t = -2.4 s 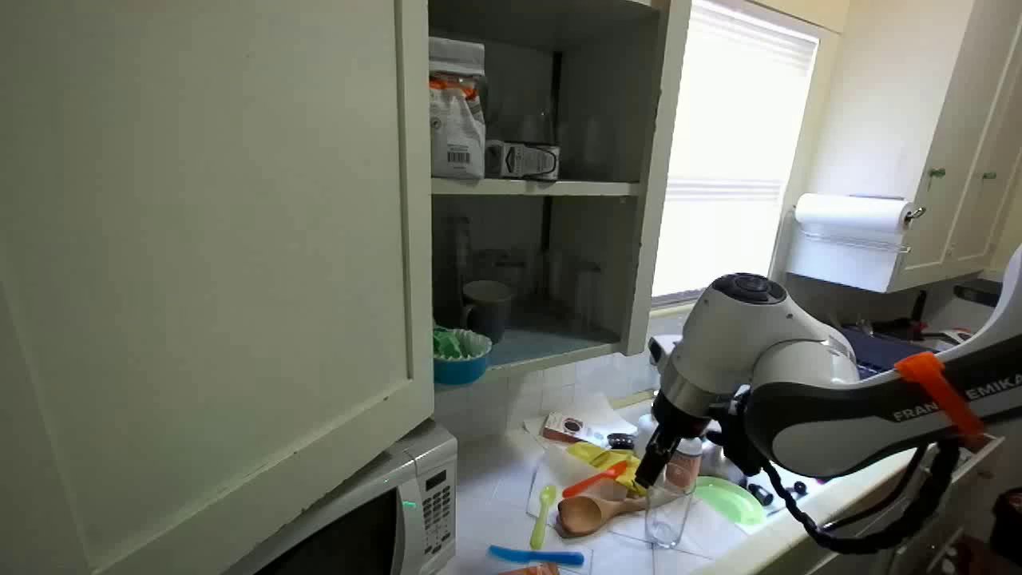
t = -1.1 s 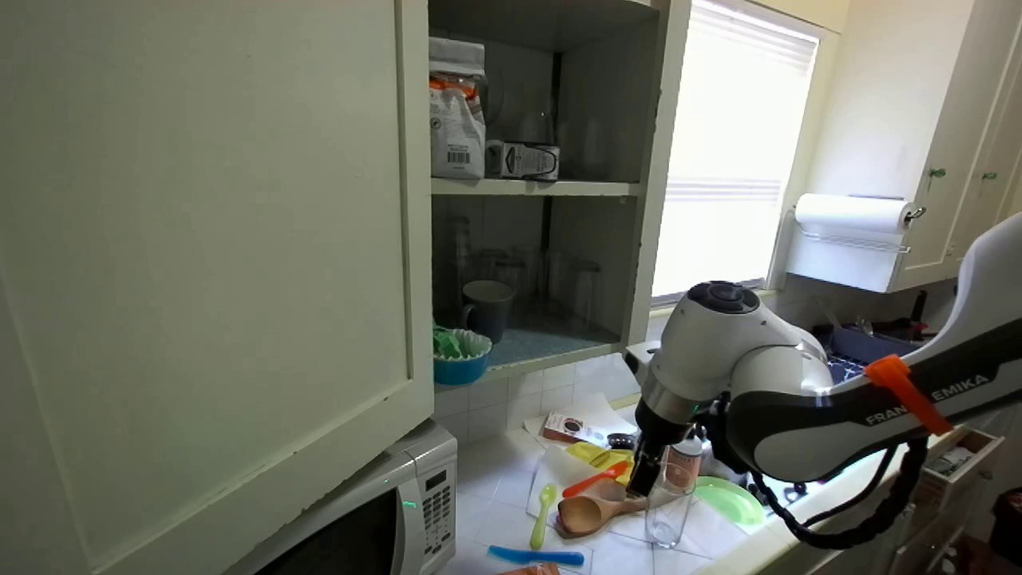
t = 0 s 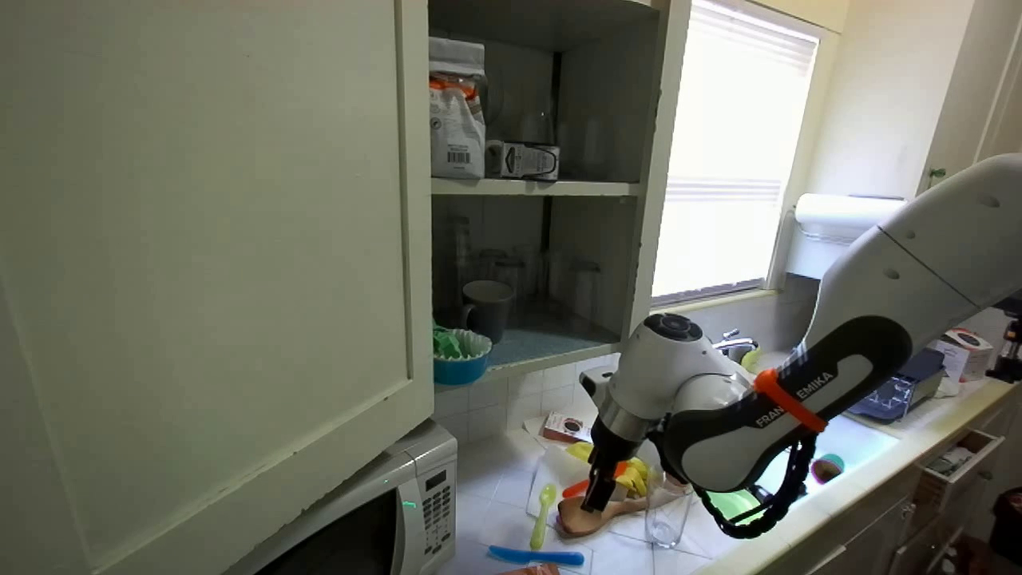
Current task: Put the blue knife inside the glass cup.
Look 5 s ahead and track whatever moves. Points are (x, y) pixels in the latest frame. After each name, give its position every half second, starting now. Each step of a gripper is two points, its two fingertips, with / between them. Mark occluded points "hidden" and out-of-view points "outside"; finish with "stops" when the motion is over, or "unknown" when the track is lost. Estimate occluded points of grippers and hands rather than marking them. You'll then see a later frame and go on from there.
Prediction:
blue plastic knife: (535, 556) (535, 556) (535, 556) (535, 556) (536, 556) (535, 555) (542, 546) (579, 524) (653, 496) (726, 468) (744, 471)
gripper: (592, 465)/(587, 508) (575, 493)/(571, 536) (551, 510)/(547, 549) (554, 546)/(553, 571) (561, 550)/(560, 570) (562, 553)/(562, 563) (564, 544)/(564, 554) (593, 532)/(592, 543) (672, 500)/(671, 510) (765, 464)/(766, 474) (778, 468)/(778, 477)

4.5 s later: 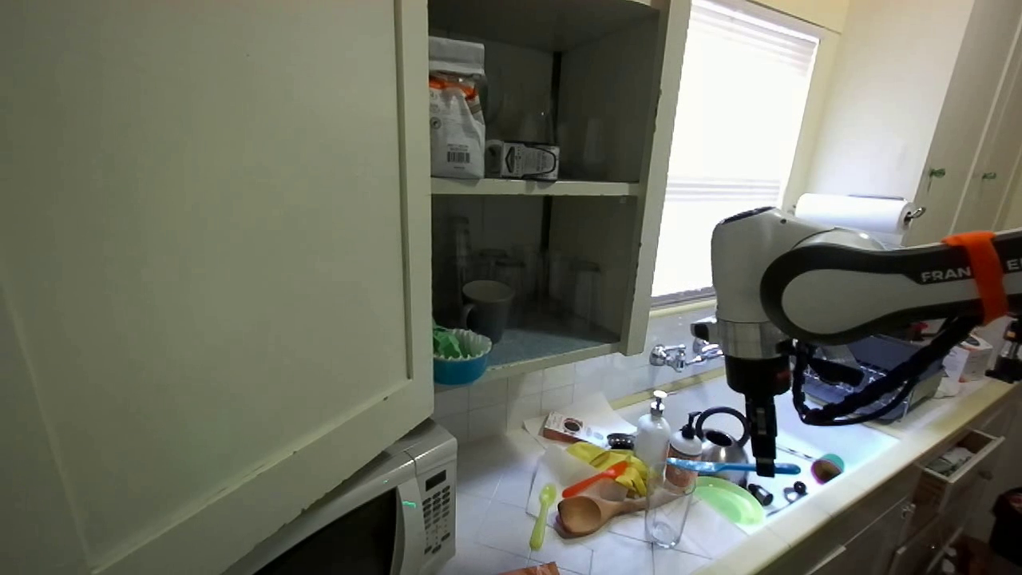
blue plastic knife: (731, 466) (747, 471) (787, 473) (763, 470) (739, 466) (726, 479) (720, 474) (716, 475) (703, 476) (697, 486) (691, 492)
gripper: (765, 464)/(766, 473) (782, 468)/(782, 477) (822, 473)/(819, 479) (796, 455)/(792, 459) (767, 465)/(762, 469) (754, 480)/(748, 482) (745, 477)/(737, 477) (741, 476)/(733, 476) (725, 481)/(717, 479) (721, 491)/(712, 488) (723, 490)/(708, 484)

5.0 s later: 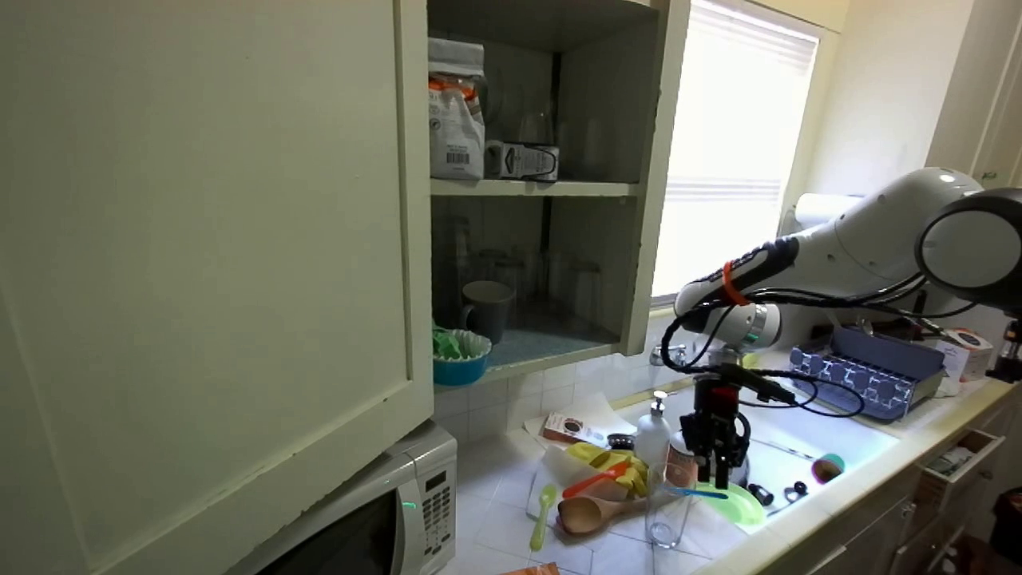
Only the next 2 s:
gripper: (723, 490)/(708, 484) (734, 482)/(697, 466) (737, 466)/(698, 451) (762, 438)/(725, 436) (775, 416)/(739, 427)

